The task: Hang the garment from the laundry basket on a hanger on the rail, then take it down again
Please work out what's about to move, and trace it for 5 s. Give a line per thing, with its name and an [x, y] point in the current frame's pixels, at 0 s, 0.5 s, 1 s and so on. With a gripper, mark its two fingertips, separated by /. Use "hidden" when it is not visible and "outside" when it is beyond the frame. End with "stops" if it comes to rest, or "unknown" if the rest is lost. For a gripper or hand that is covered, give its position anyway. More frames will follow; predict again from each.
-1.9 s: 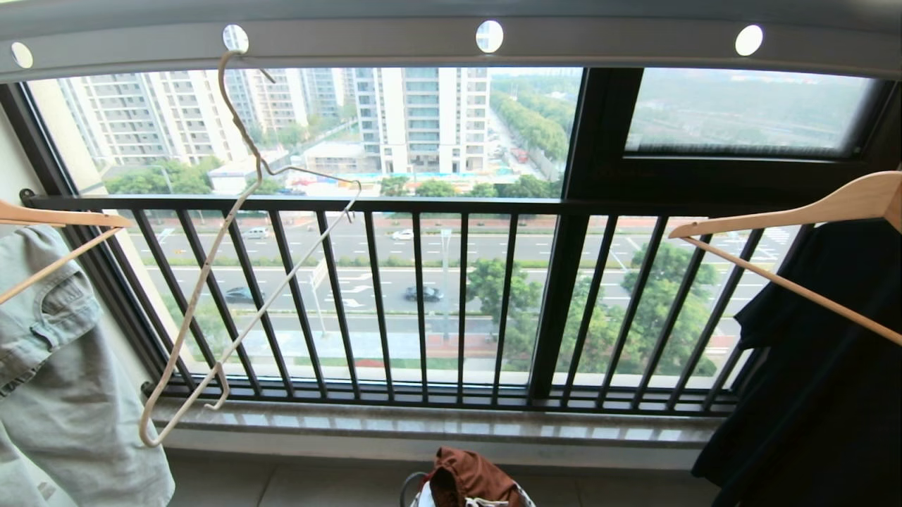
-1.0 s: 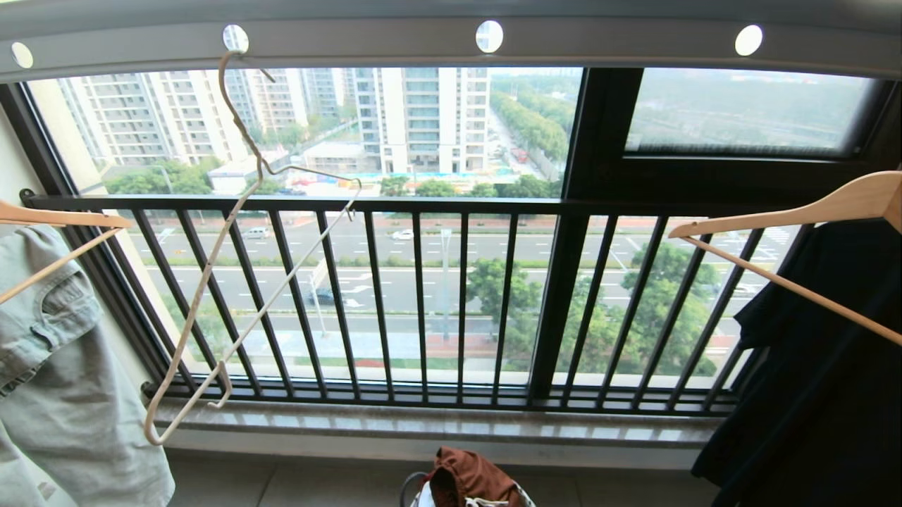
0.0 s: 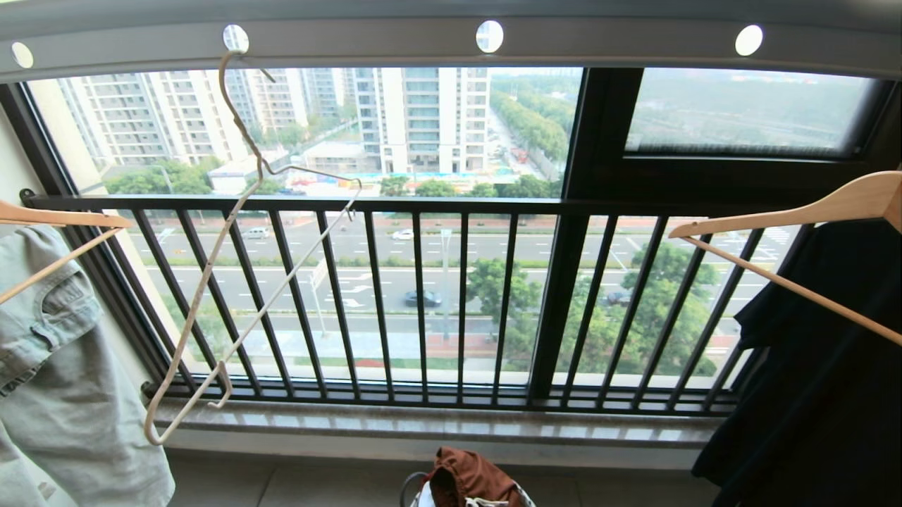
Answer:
cream wire hanger: [247, 249] [245, 250] [242, 250] [240, 251] [245, 249] [240, 251] [245, 249] [229, 232] [187, 237] [149, 253] [228, 342]
robot's left gripper: outside [74, 281]/[76, 282] [115, 256]/[151, 260] [173, 249]/[239, 258] [214, 251]/[290, 264] [220, 250]/[301, 263] [251, 263]/[281, 269] [238, 254]/[244, 256] [200, 236]/[207, 237] [166, 272]/[172, 274] [228, 360]/[233, 363]

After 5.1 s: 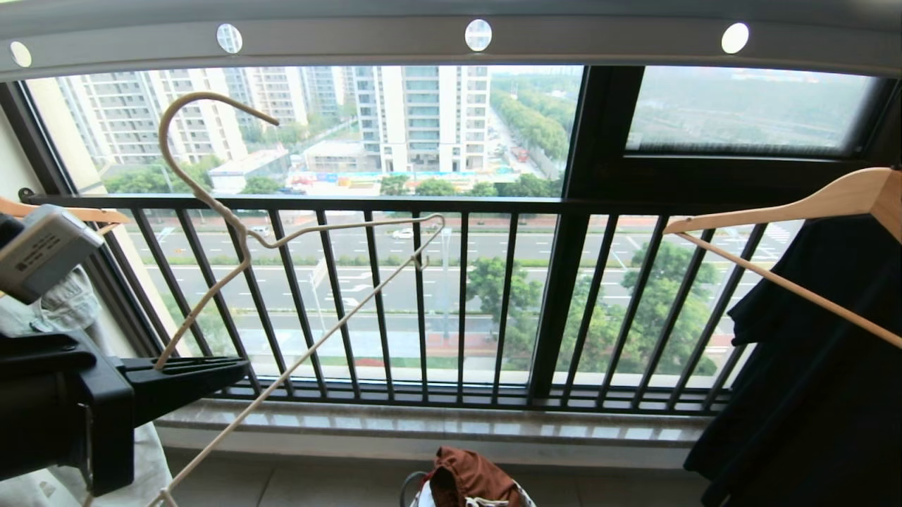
cream wire hanger: [241, 346] [289, 368] [337, 390] [362, 404] [370, 411] stops
brown drawstring shorts: [475, 496] [475, 496] [475, 496] [475, 496] [475, 496] [475, 495] [475, 493] [476, 488] [477, 481] [479, 472] [482, 461]
robot's left gripper: [245, 359]/[249, 361] [318, 390]/[322, 394] [344, 401]/[347, 405] [353, 416]/[356, 419] stops

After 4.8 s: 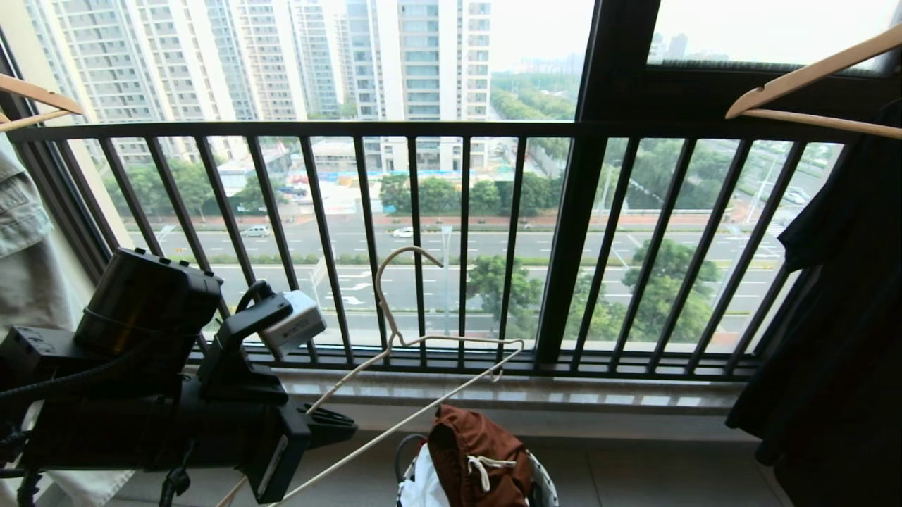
cream wire hanger: [371, 411] [371, 411] [371, 410] [371, 408] [369, 406] [366, 398] [365, 396] [363, 393] [362, 391] stops
brown drawstring shorts: [481, 466] [483, 453] [486, 441] [491, 426] [492, 421] [492, 421] [492, 417] [493, 413] [494, 407] [496, 396] [497, 387]
robot's left gripper: [354, 421]/[357, 424] [353, 420]/[356, 424] [353, 419]/[356, 423] [353, 418]/[356, 422] [353, 417]/[357, 420] [355, 409]/[358, 413] [355, 409]/[358, 413] [355, 407]/[358, 411] stops

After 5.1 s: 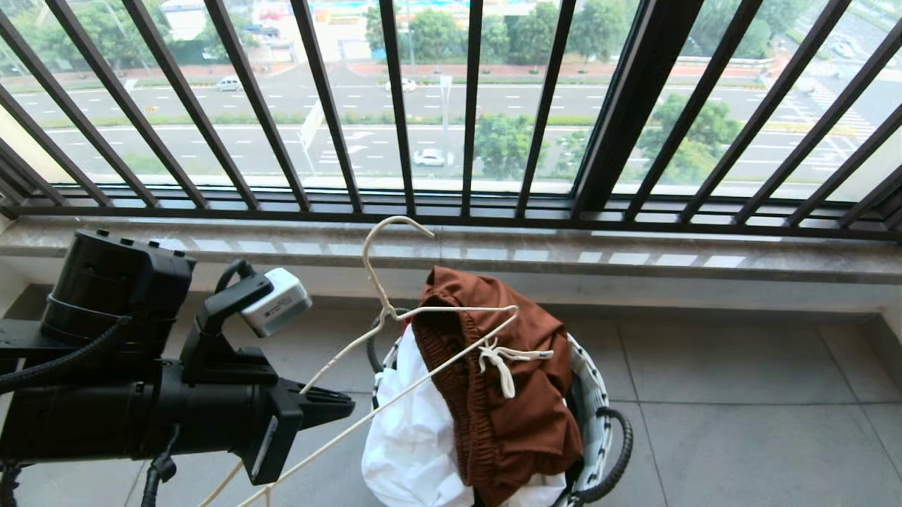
cream wire hanger: [359, 386] [351, 345] [336, 321] [319, 298] [303, 275] [297, 257] [290, 240] [286, 227] [280, 218] [266, 203] [256, 196]
robot's left gripper: [352, 401]/[356, 405] [355, 365]/[358, 368] [344, 355]/[348, 358] [319, 338]/[323, 342] [308, 315]/[311, 319] [299, 273]/[303, 274] [298, 256]/[303, 257] [309, 257]/[314, 258] [297, 244]/[301, 245] [279, 231]/[283, 231] [268, 224]/[273, 225]
robot's right gripper: outside outside outside outside outside [685, 290]/[686, 289] [561, 286]/[562, 286] [500, 321]/[513, 313] [439, 340]/[484, 308] [425, 333]/[479, 294] [440, 314]/[492, 281]

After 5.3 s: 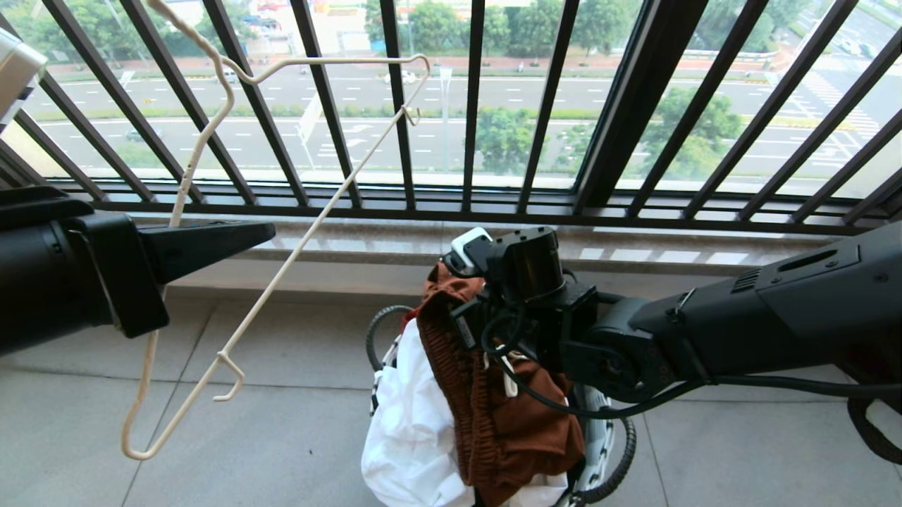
cream wire hanger: [251, 192] [257, 268] [264, 310] [270, 349] [265, 326] [259, 298] [254, 270] [290, 272] [326, 273] [361, 274] [381, 263]
brown drawstring shorts: [500, 383] [503, 378] [506, 368] [509, 358] [511, 334] [513, 308] [514, 282] [511, 286] [507, 290] stops
robot's left gripper: [268, 225]/[272, 225] [287, 294]/[292, 296] [254, 344]/[259, 348] [266, 385]/[270, 391] [295, 407]/[299, 412] [307, 353]/[311, 357] [270, 297]/[275, 301] [260, 257]/[265, 260] [312, 264]/[318, 266] [375, 315]/[381, 319] [399, 299]/[405, 302]
robot's right gripper: [453, 305]/[485, 285] [467, 255]/[470, 254] [486, 226]/[489, 225] [495, 214]/[498, 213] [493, 193]/[496, 193] [505, 152]/[508, 153] [547, 76]/[551, 78] [547, 63]/[551, 65] [501, 117]/[505, 119] [498, 125]/[502, 126] [498, 140]/[502, 140]

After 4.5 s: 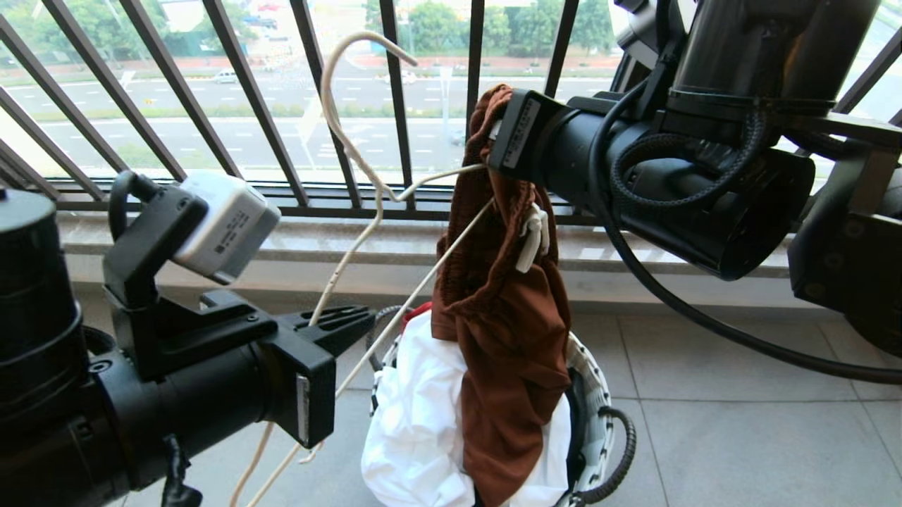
cream wire hanger: [359, 275] [380, 264] [388, 252] [379, 239] [371, 225] [393, 227] [415, 228] [433, 227] [436, 213] stops
brown drawstring shorts: [503, 294] [503, 294] [504, 293] [506, 289] [509, 284] [503, 283] [497, 282] [491, 279] [487, 266] stops
robot's left gripper: [371, 311]/[378, 314] [399, 302]/[405, 305] [381, 275]/[388, 278] [352, 249]/[359, 252] [352, 246]/[359, 249] [387, 243]/[394, 244] [418, 252]/[425, 254] [426, 247]/[433, 248] [430, 245]/[437, 246] [428, 230]/[434, 231] [426, 225]/[433, 226]
robot's right gripper: [497, 124]/[501, 126] [497, 141]/[502, 142] [521, 113]/[525, 114] [522, 118]/[526, 119] [492, 133]/[497, 134] [449, 184]/[454, 184] [440, 208]/[445, 207] [444, 207]/[449, 207] [445, 212]/[449, 211] [435, 222]/[440, 221] [429, 200]/[434, 199]

